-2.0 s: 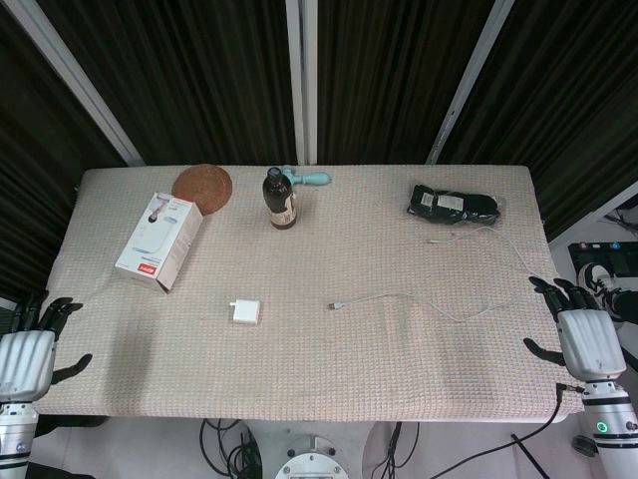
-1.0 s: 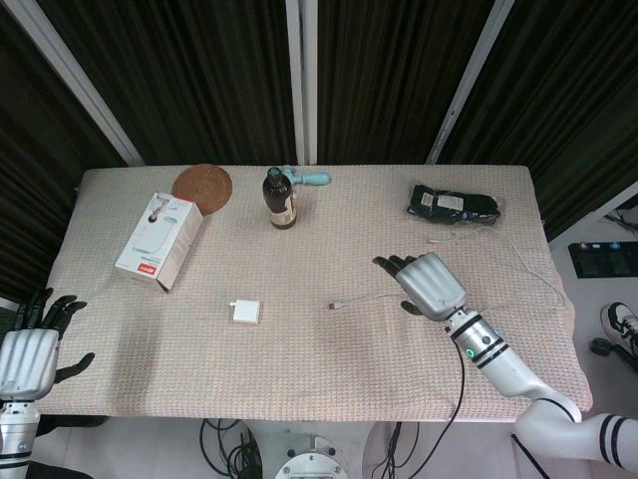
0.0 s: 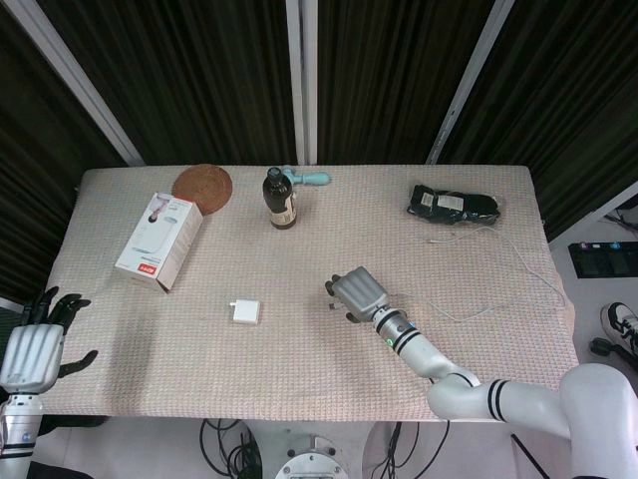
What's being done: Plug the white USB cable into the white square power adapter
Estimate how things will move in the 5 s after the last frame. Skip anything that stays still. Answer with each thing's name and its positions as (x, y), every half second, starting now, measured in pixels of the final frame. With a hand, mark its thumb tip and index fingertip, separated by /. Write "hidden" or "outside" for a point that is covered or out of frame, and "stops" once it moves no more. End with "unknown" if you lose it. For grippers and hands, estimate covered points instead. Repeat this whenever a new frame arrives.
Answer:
left robot hand: (97, 351)/(91, 301) (96, 352)/(90, 302) (96, 353)/(89, 303) (96, 353)/(89, 303) (100, 350)/(95, 301) (136, 336)/(139, 289) (215, 326)/(230, 287) (235, 326)/(247, 294) (241, 324)/(250, 297) (243, 321)/(250, 295) (242, 316)/(248, 290)
right robot hand: (347, 315)/(329, 291) (339, 311)/(328, 295) (338, 310)/(331, 299) (338, 311)/(332, 302) (338, 313)/(331, 304) (348, 297)/(341, 289) (370, 267)/(364, 259) (385, 265)/(379, 257) (384, 267)/(378, 259) (382, 269)/(377, 261) (377, 270)/(371, 262)

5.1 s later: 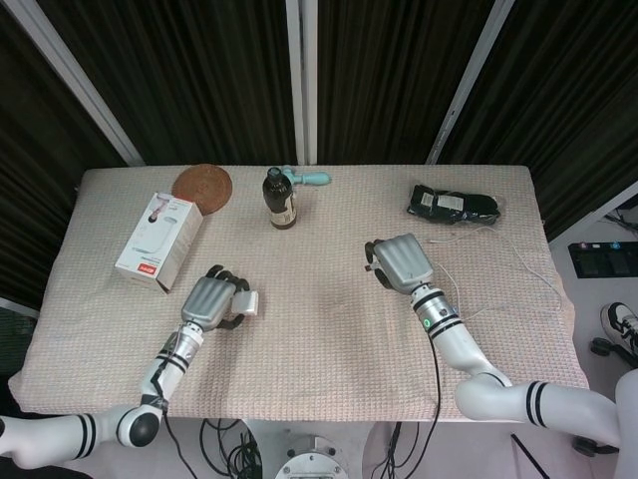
white square power adapter: (244, 302) (245, 280) (257, 271) (263, 269) (267, 267) (269, 267) (270, 267) (272, 267) (273, 267) (271, 268) (266, 270)
white USB cable: (485, 307) (462, 297) (443, 297) (440, 297) (438, 297) (436, 297) stops
left robot hand: (242, 315)/(247, 289) (246, 294)/(245, 265) (258, 285)/(256, 254) (264, 283)/(262, 251) (267, 282)/(265, 250) (270, 282)/(268, 250) (271, 283)/(270, 251) (273, 283)/(272, 251) (273, 282)/(273, 250) (271, 283)/(271, 251) (265, 285)/(265, 252)
right robot hand: (376, 270)/(370, 262) (327, 274)/(321, 266) (303, 272)/(297, 264) (298, 270)/(293, 262) (294, 268)/(290, 260) (292, 268)/(288, 260) (291, 269)/(287, 261) (291, 270)/(286, 262) (291, 271)/(288, 262) (298, 274)/(292, 251) (314, 279)/(301, 223)

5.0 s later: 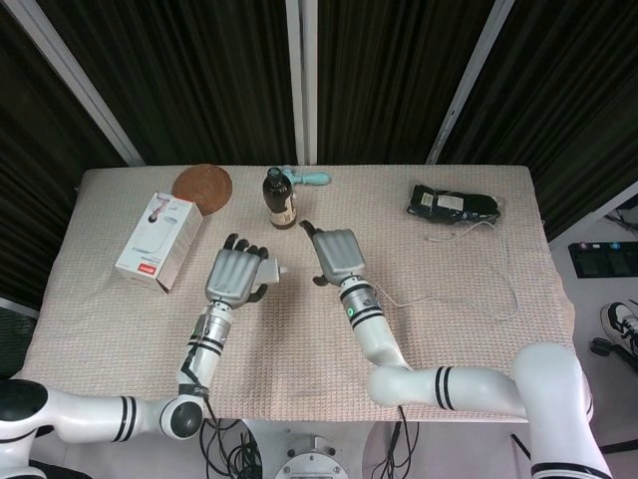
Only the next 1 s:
white square power adapter: (266, 270) (243, 290) (238, 293)
white USB cable: (432, 297) (414, 301) (411, 301)
left robot hand: (265, 285)/(265, 252) (238, 301)/(242, 265) (131, 296)/(125, 254)
right robot hand: (314, 279)/(301, 223) (384, 278)/(375, 211) (464, 296)/(469, 229)

